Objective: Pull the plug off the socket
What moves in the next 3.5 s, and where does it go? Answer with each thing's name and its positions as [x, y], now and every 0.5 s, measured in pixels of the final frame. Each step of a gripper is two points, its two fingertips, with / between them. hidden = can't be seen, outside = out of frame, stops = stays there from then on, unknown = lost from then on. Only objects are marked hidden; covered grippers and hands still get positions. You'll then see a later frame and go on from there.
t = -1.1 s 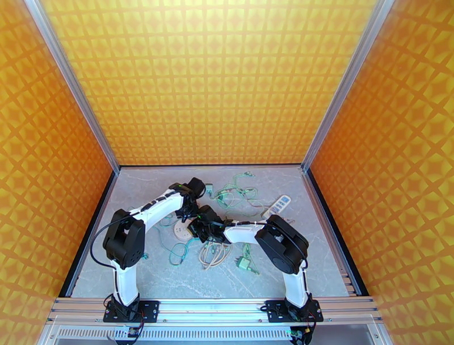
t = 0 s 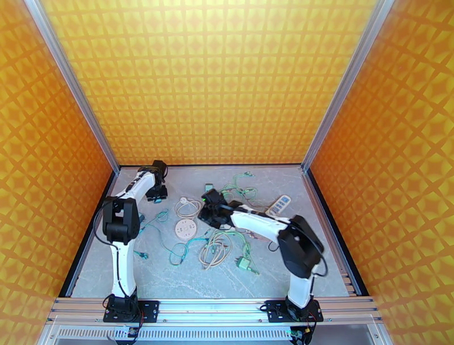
left gripper: [153, 200]/[162, 199] [149, 202]/[159, 202] [147, 203]/[162, 202] [141, 186]/[158, 183] [126, 203]/[144, 201] [116, 215]/[143, 210] [123, 214]/[151, 210] [123, 212]/[151, 207]
right gripper: [199, 217]/[203, 209] [209, 215]/[214, 208] [210, 216]/[214, 209] [221, 203]/[226, 196] [247, 207]/[261, 202] [266, 207]/[297, 211] stops

